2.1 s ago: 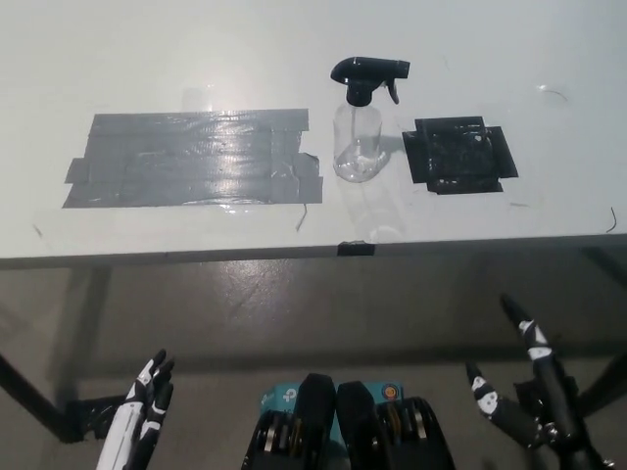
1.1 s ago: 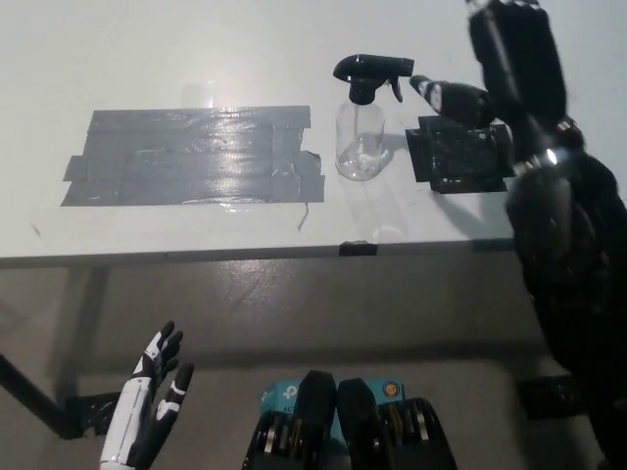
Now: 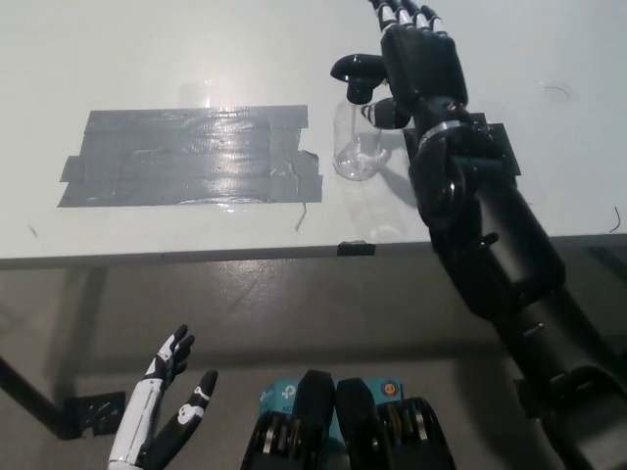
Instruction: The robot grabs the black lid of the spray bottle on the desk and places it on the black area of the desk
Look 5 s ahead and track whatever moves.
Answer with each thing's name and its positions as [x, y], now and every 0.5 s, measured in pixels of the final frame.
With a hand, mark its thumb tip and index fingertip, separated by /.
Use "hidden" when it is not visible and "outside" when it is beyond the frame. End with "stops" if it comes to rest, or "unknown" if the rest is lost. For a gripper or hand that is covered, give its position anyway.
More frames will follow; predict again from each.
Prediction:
left robot hand: [213, 371]/[184, 326] [210, 373]/[181, 329] [211, 372]/[185, 328] [212, 369]/[186, 325] [213, 364]/[188, 319] [210, 355]/[190, 312] [204, 347]/[192, 307] [209, 347]/[194, 305] [207, 346]/[192, 304] stops
right robot hand: [362, 109]/[366, 0] [351, 107]/[354, 2] [376, 91]/[378, 0] [387, 79]/[390, 0] [391, 84]/[392, 0] [397, 101]/[391, 1] [411, 97]/[404, 2] [404, 94]/[399, 3] [387, 105]/[376, 12] [389, 99]/[378, 7] [387, 95]/[377, 2]

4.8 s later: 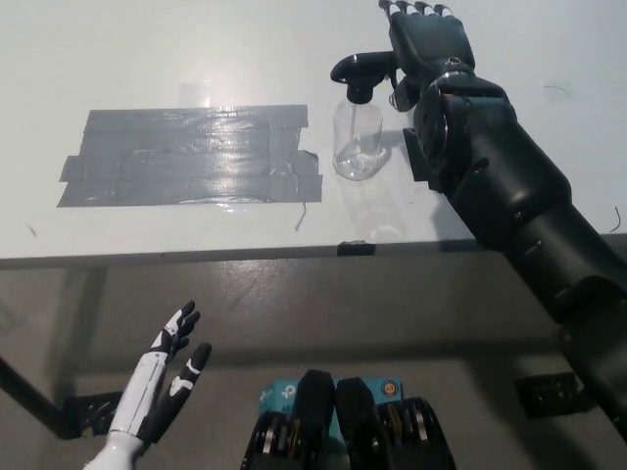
black spray bottle lid with dip tube: [367, 74] [366, 73] [365, 71] [379, 67] [372, 45] hidden hidden [480, 55] [487, 85] [486, 103] [470, 83]
left robot hand: [207, 344]/[192, 302] [208, 341]/[193, 298] [209, 340]/[193, 297] [209, 336]/[194, 292] [214, 342]/[197, 297] [217, 353]/[195, 306] [216, 361]/[191, 314] [209, 363]/[183, 315] [206, 357]/[179, 308] [205, 349]/[176, 300] [197, 340]/[170, 287]
right robot hand: [391, 98]/[380, 3] [380, 90]/[373, 0] [378, 86]/[365, 23] [383, 89]/[384, 41] [383, 67]/[377, 6] outside outside [476, 41]/[482, 13] [476, 108]/[492, 45] [472, 124]/[490, 49] [460, 106]/[463, 25]

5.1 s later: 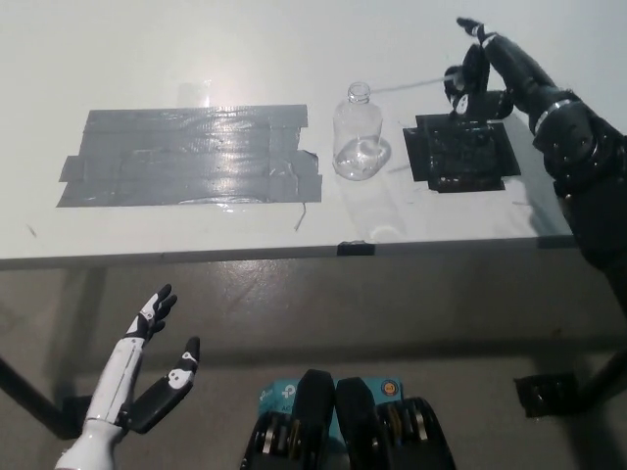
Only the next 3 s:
black spray bottle lid with dip tube: [467, 79] [494, 147] [467, 143] stops
left robot hand: [195, 338]/[168, 285] [192, 335]/[166, 283] [192, 334]/[166, 282] [196, 315]/[168, 264] [187, 260]/[180, 215] [184, 286]/[179, 244] [180, 307]/[177, 268]
right robot hand: [458, 103]/[458, 21] [485, 168]/[493, 107] [466, 111]/[488, 31] [475, 0]/[529, 0] [486, 111]/[568, 0] [440, 306]/[489, 187] [421, 342]/[459, 247]

